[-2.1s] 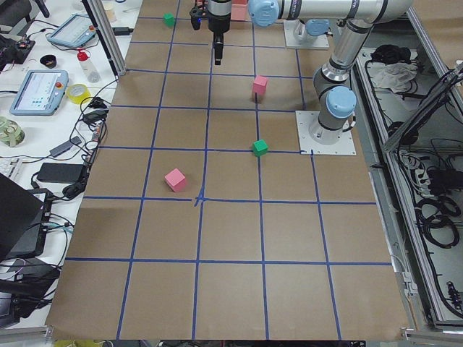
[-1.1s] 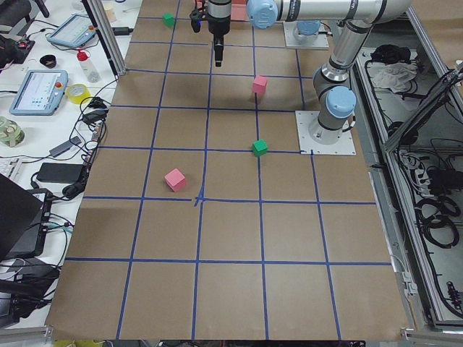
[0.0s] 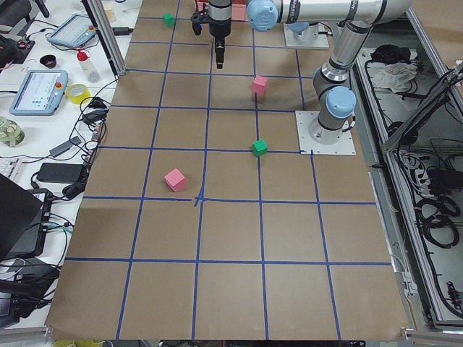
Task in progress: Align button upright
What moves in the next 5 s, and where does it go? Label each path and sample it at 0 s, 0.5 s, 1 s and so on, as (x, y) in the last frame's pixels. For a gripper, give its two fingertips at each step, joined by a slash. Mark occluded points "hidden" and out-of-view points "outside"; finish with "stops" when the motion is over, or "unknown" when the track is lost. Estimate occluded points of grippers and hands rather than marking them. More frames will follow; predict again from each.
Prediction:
yellow-capped black push button: hidden hidden hidden hidden hidden hidden hidden hidden hidden (206, 35) (208, 48)
robot's right gripper: (215, 3)/outside (215, 5)/outside (216, 6)/outside (217, 9)/(217, 1) (218, 11)/(218, 3) (219, 12)/(219, 5) (219, 5)/(218, 2) outside outside (202, 24)/(201, 20) (203, 59)/(203, 54)

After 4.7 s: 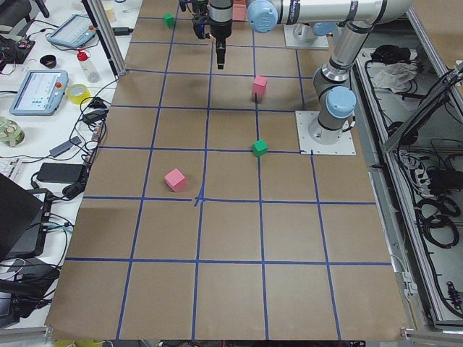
yellow-capped black push button: (206, 35) (208, 54) (211, 71) (214, 73) stops
robot's left gripper: (221, 70)/(220, 55) (221, 70)/(220, 55) (221, 70)/(220, 55) (221, 70)/(220, 55) (218, 69)/(218, 54) (214, 70)/(214, 55) (207, 78)/(207, 63) (203, 81)/(204, 67) (207, 80)/(206, 66) (213, 82)/(212, 69) (213, 83)/(212, 70)
robot's right gripper: (202, 38)/(201, 33) (204, 66)/(203, 62) (205, 76)/(204, 71) (208, 77)/(207, 73) (210, 78)/(208, 71) (207, 62)/(205, 51) (215, 9)/outside outside stops

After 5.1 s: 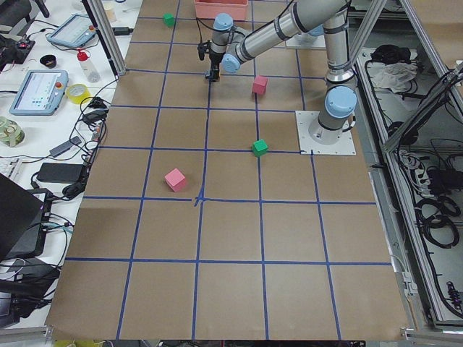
yellow-capped black push button: (216, 74) (216, 74) (216, 74) hidden hidden hidden (220, 59) (219, 61) (218, 64) stops
robot's left gripper: (213, 82)/(212, 70) (215, 83)/(213, 70) (215, 81)/(215, 73) (214, 77)/(213, 72) (215, 69)/(211, 65) (222, 58)/(217, 55) (222, 57)/(217, 55) (222, 62)/(217, 60) (223, 64)/(217, 63) (225, 68)/(209, 64) (214, 79)/(199, 73)

